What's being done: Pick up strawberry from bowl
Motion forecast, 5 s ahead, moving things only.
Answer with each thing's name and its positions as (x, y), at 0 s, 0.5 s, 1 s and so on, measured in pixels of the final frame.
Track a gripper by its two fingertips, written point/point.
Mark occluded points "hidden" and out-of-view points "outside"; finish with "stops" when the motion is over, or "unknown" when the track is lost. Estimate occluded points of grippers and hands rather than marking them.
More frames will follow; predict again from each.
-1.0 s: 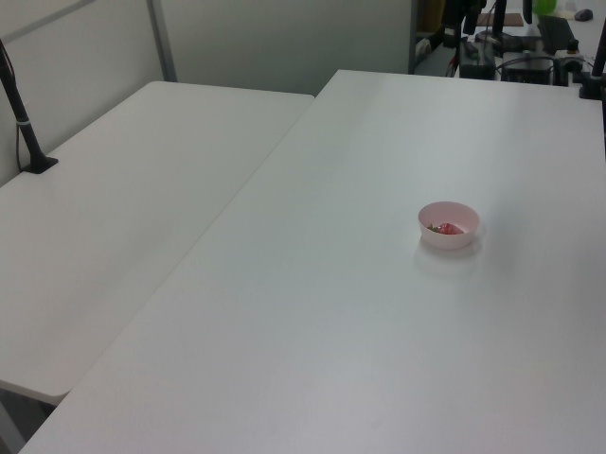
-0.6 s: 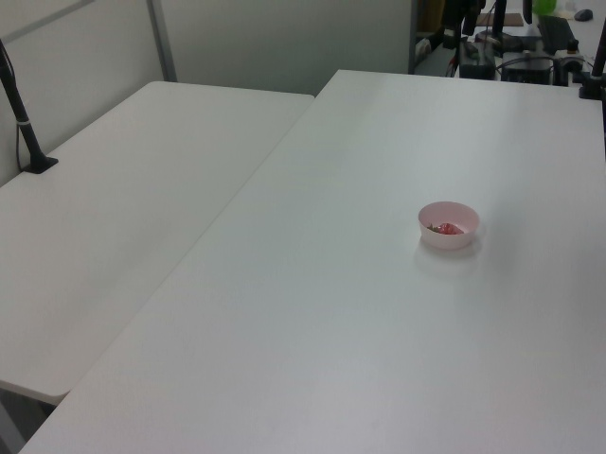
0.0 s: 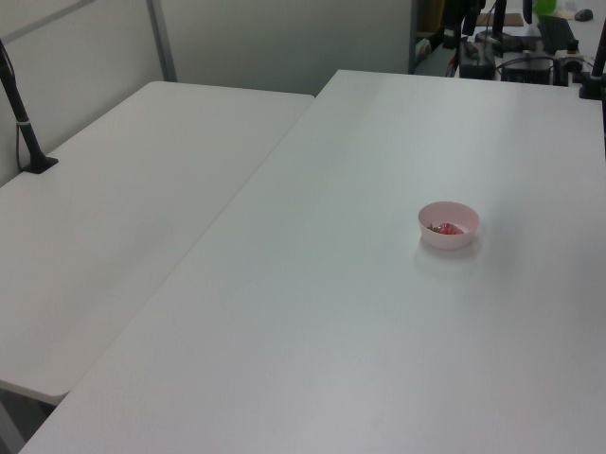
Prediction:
red strawberry: (446, 231) (446, 231) (446, 231) (446, 231) (446, 231) (445, 231) (447, 226) (450, 191) (467, 153) (491, 132) (492, 153)
gripper: (466, 35)/(448, 48) (467, 48)/(460, 66) (470, 119)/(464, 141) (462, 190)/(457, 205) (454, 203)/(449, 222) (448, 216)/(443, 239) (444, 226)/(440, 240) (444, 191)/(440, 204) (460, 145)/(459, 155) (485, 130)/(486, 141) (484, 150)/(486, 162)

